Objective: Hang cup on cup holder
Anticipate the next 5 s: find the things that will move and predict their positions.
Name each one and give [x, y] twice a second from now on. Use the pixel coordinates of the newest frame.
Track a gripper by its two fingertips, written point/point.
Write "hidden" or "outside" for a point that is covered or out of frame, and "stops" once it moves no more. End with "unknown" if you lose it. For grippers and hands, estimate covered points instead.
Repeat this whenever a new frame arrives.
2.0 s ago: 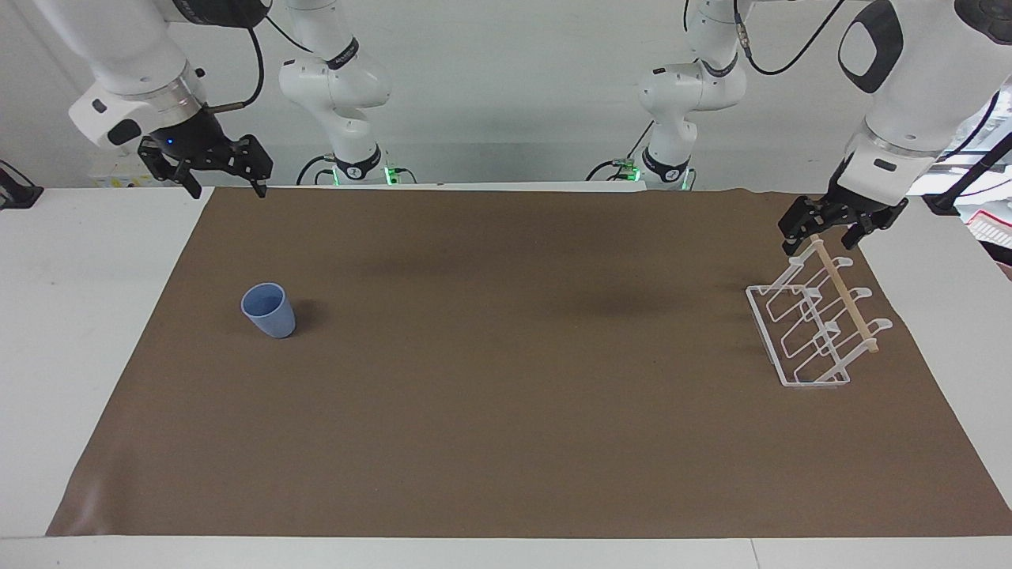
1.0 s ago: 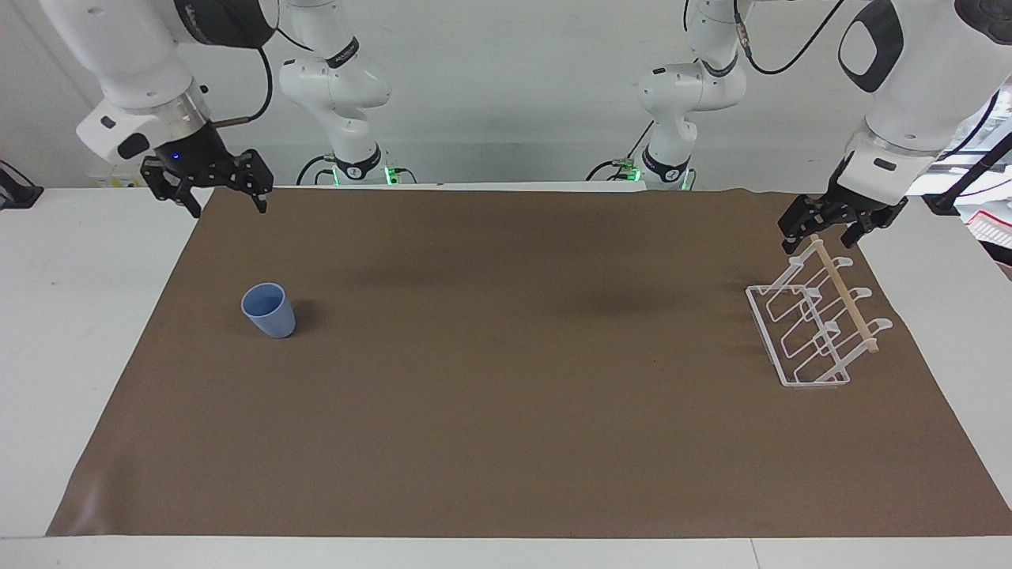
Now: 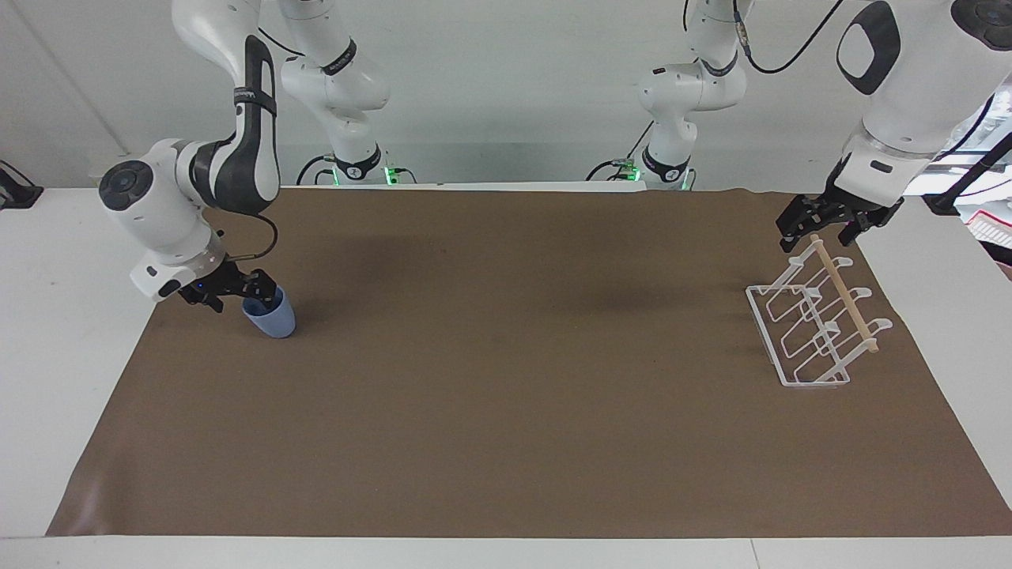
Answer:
blue plastic cup: [269, 310] [269, 310] [269, 308] [278, 298] [388, 269] [515, 253] [564, 235] [572, 231] [572, 231] [572, 231] [584, 235]
robot's left gripper: [789, 246]/[844, 240] [788, 246]/[843, 240] [788, 246]/[843, 239] [779, 244]/[825, 228] [770, 247]/[794, 215] [699, 250]/[702, 213] [620, 230]/[617, 191] [601, 246]/[596, 207] [569, 258]/[569, 221] [567, 259]/[566, 227] [581, 263]/[579, 231]
robot's right gripper: [222, 308]/[268, 305] [232, 312]/[272, 307] [250, 312]/[254, 311] [260, 303]/[262, 302] [371, 280]/[372, 279] [498, 264]/[500, 263] [551, 242]/[552, 241] [556, 237]/[558, 237] [556, 237]/[558, 237] [555, 238]/[557, 236] [518, 255]/[537, 245]

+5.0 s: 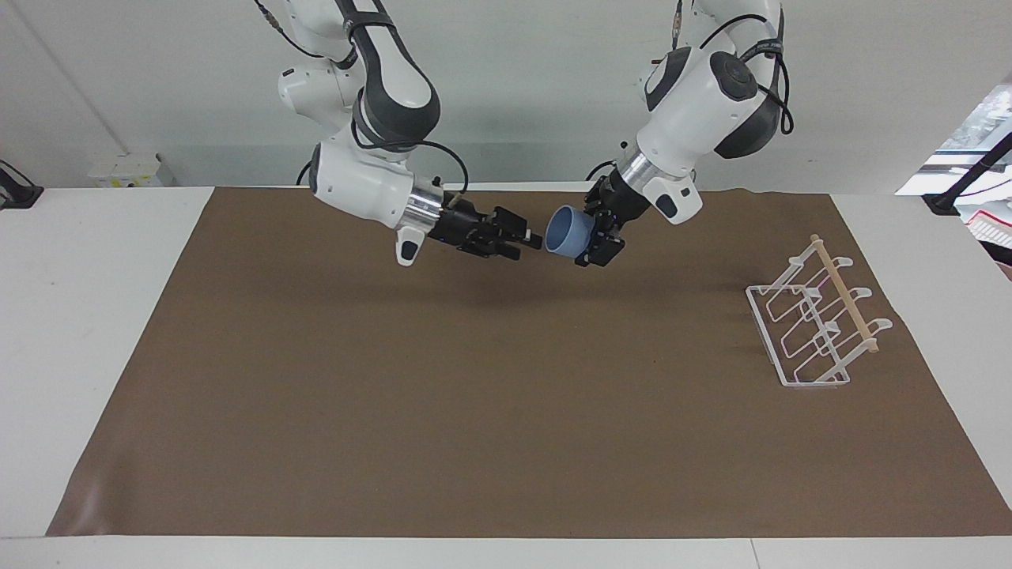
blue plastic cup: [580, 234] [671, 259] [791, 295] [850, 304] [861, 300] [848, 304] [832, 320] [815, 337] stops
robot's left gripper: [579, 263]/[577, 231] [668, 284]/[677, 254] [782, 316]/[804, 284] [861, 333]/[868, 293] [876, 325]/[877, 286] [857, 329]/[858, 291] [860, 333]/[860, 295] [872, 347]/[871, 301] [881, 341]/[875, 293] [905, 278]/[922, 229] [787, 254]/[834, 233]
robot's right gripper: [523, 253]/[542, 243] [377, 291]/[410, 282] [261, 264]/[314, 262] [211, 214]/[271, 215] stops

